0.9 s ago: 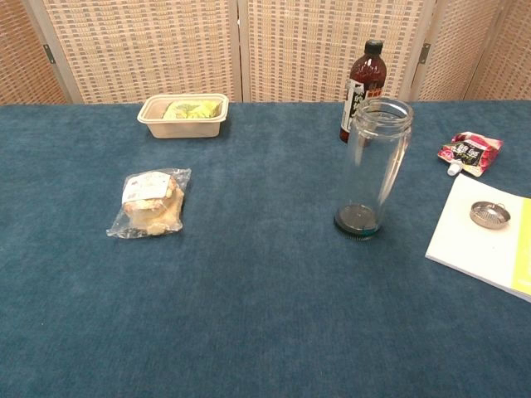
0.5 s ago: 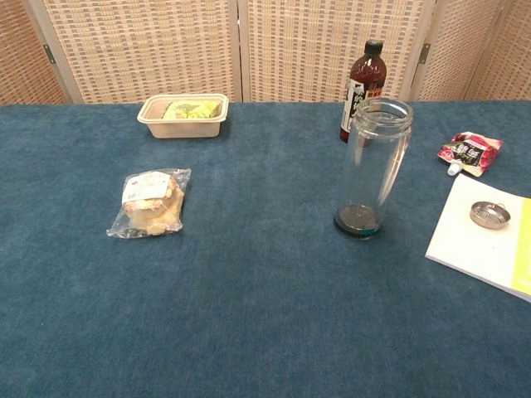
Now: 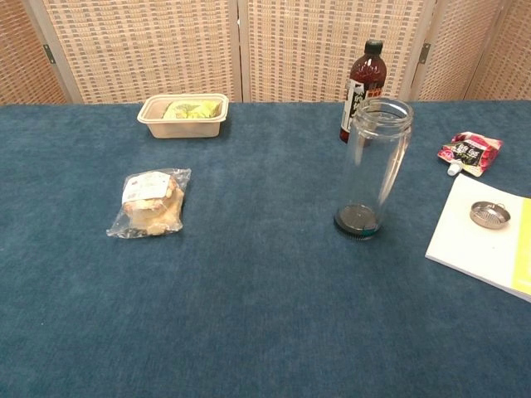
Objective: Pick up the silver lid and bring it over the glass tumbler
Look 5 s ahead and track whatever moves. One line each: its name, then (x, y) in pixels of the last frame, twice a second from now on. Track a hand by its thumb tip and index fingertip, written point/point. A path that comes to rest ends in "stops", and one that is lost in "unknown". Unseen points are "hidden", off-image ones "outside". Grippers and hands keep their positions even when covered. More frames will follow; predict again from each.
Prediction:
silver metal strainer lid: (490, 215) (490, 215) (490, 215) (490, 215) (490, 215) (490, 216) (491, 200) (499, 133) (455, 84) (406, 94) (379, 101)
five-fingered robot hand: outside (529, 184)/(505, 161) (526, 194)/(501, 176) (524, 203)/(490, 195) (498, 212)/(486, 206) (494, 208)/(486, 207) (499, 191)/(492, 192) (507, 120)/(499, 123) (463, 65)/(455, 71) (412, 77)/(404, 82) (385, 86)/(378, 91)

